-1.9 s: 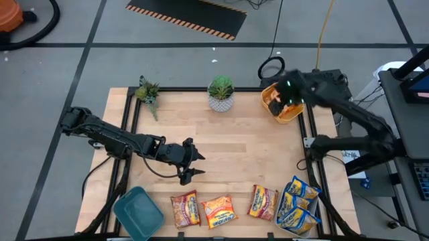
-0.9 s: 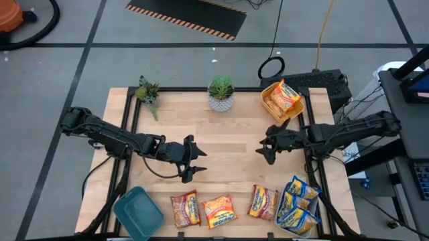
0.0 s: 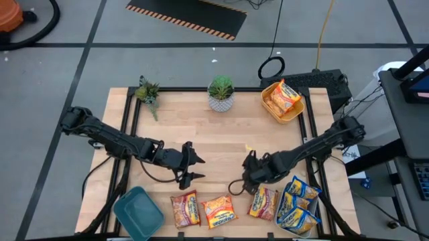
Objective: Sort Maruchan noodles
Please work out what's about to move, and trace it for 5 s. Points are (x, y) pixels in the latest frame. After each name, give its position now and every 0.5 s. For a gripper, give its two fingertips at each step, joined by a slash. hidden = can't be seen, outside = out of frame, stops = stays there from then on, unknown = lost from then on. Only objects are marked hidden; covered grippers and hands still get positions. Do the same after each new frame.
dark red noodle packet: (263, 203) (263, 203) (264, 203) (264, 203) (257, 196) (240, 179) (230, 167) (229, 163) (228, 161) (224, 163) (219, 164)
robot's left gripper: (205, 163)/(205, 176) (201, 172)/(201, 186) (200, 176)/(199, 190) (199, 177)/(198, 191) (199, 172)/(200, 186) (200, 166)/(203, 179) (210, 161)/(214, 174) (216, 162)/(220, 176) (217, 163)/(222, 176) (219, 161)/(224, 174) (216, 157)/(222, 168)
robot's right gripper: (249, 179)/(255, 170) (252, 185)/(259, 178) (253, 187)/(260, 181) (255, 187)/(257, 185) (246, 185)/(246, 185) (234, 167)/(234, 167) (230, 154)/(230, 154) (227, 154)/(227, 154) (226, 155)/(226, 155) (225, 155)/(225, 155) (218, 158)/(218, 158)

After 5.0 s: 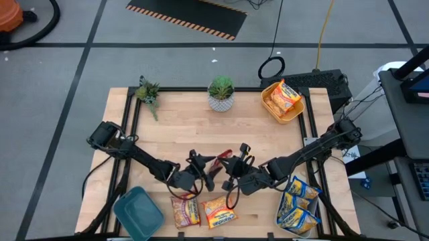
dark red noodle packet: (219, 164) (219, 165) (213, 167) (193, 178) (163, 198) (138, 214) (138, 216) (138, 218) (141, 216) (144, 214) (147, 211)
robot's left gripper: (216, 157)/(222, 167) (218, 162)/(221, 167) (213, 164)/(215, 169) (198, 171)/(199, 177) (165, 191)/(164, 197) (139, 212)/(134, 218) (137, 213)/(131, 219) (140, 214)/(134, 219) (141, 214)/(136, 219) (146, 207)/(138, 219) (151, 201)/(141, 213)
robot's right gripper: (218, 158)/(218, 158) (219, 158)/(219, 158) (221, 162)/(222, 159) (239, 182)/(240, 173) stops

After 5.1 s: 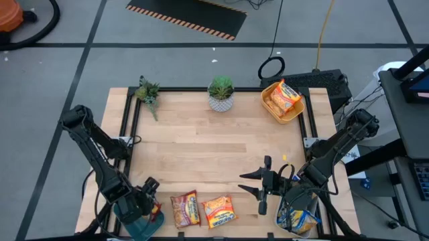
robot's left gripper: (155, 200)/(146, 211) (166, 187)/(161, 199) (160, 198)/(158, 201) (150, 210)/(150, 210) (160, 204)/(160, 205) (178, 182)/(178, 183) (199, 174)/(199, 175) (200, 186)/(200, 187) (196, 192)/(196, 193) stops
robot's right gripper: (239, 184)/(240, 176) (239, 184)/(241, 176) (239, 184)/(241, 176) (239, 184)/(241, 176) (239, 185)/(240, 177) (233, 215)/(232, 207) (228, 209)/(228, 201) (225, 209)/(223, 200) (232, 200)/(230, 192) (233, 198)/(229, 186) (232, 201)/(228, 191)

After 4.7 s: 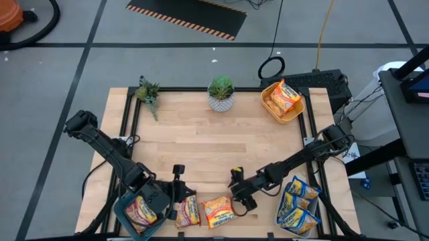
orange noodle packet: (219, 211) (219, 211) (218, 210) (217, 209) (217, 198) (219, 184) (221, 185) (224, 187) (226, 190) stops
robot's left gripper: (196, 193)/(196, 193) (197, 193)/(196, 193) (196, 192)/(196, 193) (197, 193)/(197, 194) (199, 189)/(199, 190) (209, 184)/(209, 185) (212, 180)/(212, 191) (215, 178)/(216, 192) (219, 179)/(219, 196) (223, 186)/(222, 200) (224, 190)/(223, 197)
robot's right gripper: (233, 200)/(228, 187) (230, 201)/(226, 193) (227, 202)/(224, 197) (224, 199)/(224, 199) (223, 183)/(223, 183) (229, 177)/(229, 177) (231, 179)/(231, 179) (231, 181)/(231, 181) (233, 185)/(233, 185) stops

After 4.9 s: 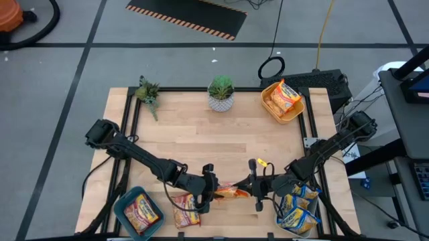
orange noodle packet: (229, 191) (229, 194) (232, 193) (234, 189) (234, 187) (233, 185) (234, 181) (237, 168) (245, 139) (256, 112) (265, 91)
robot's left gripper: (224, 190)/(223, 197) (224, 190)/(223, 197) (227, 190)/(227, 197) (229, 187)/(228, 194) (229, 184)/(228, 192) (229, 183)/(229, 191) (228, 181)/(228, 189) (229, 172)/(231, 184) (216, 144)/(220, 158) (215, 131)/(221, 143) (215, 124)/(221, 136)
robot's right gripper: (233, 185)/(233, 185) (233, 185)/(233, 183) (243, 184)/(243, 176) (246, 192)/(245, 179) (240, 195)/(239, 174) (235, 192)/(234, 175) (234, 186)/(234, 179) (238, 175)/(238, 168) (248, 144)/(249, 138) (259, 118)/(262, 113) (262, 96)/(266, 92)

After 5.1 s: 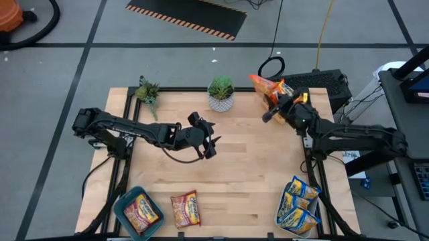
orange noodle packet: (266, 88) (272, 86) (276, 86) (277, 88) (277, 90) (276, 91) (275, 92) stops
robot's right gripper: (265, 93)/(269, 90) (272, 91)/(277, 89) (277, 91)/(282, 89) (278, 92)/(283, 90) (276, 93)/(281, 92) (274, 94)/(278, 92) (275, 95)/(279, 93) (274, 97)/(279, 94) (275, 98)/(281, 95) (276, 97)/(285, 93) (278, 95)/(287, 90)

